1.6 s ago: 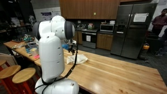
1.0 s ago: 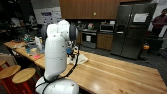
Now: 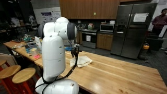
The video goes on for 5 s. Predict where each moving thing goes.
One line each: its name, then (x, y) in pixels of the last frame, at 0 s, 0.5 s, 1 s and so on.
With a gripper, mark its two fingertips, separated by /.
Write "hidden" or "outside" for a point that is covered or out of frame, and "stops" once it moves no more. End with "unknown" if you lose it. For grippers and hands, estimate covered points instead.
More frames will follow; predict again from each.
white cloth towel: (81, 62) (80, 62) (80, 62) (78, 61) (75, 61) (72, 60) (72, 60) (72, 60) (72, 61) stops
gripper: (76, 60)/(73, 58) (82, 58)/(79, 55) (86, 60)/(84, 58) (82, 63)/(79, 60) (77, 61)/(73, 58) (76, 56)/(72, 53) (70, 56)/(66, 53) (70, 60)/(66, 57) (73, 62)/(69, 60) (75, 61)/(70, 61) (75, 59)/(71, 57)

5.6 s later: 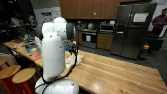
gripper: (76, 56)/(72, 55) (74, 57)/(70, 55) (75, 57)/(71, 55) (76, 59)/(72, 57) (76, 60)/(72, 58) (75, 61)/(71, 59) (75, 59)/(71, 57) (75, 53)/(70, 51) (70, 50)/(66, 48) (67, 50)/(61, 49) (65, 55)/(58, 53)

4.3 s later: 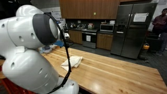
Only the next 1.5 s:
gripper: (68, 50)/(62, 48) (65, 53)/(59, 51) (65, 59)/(57, 57) (64, 59)/(56, 58)

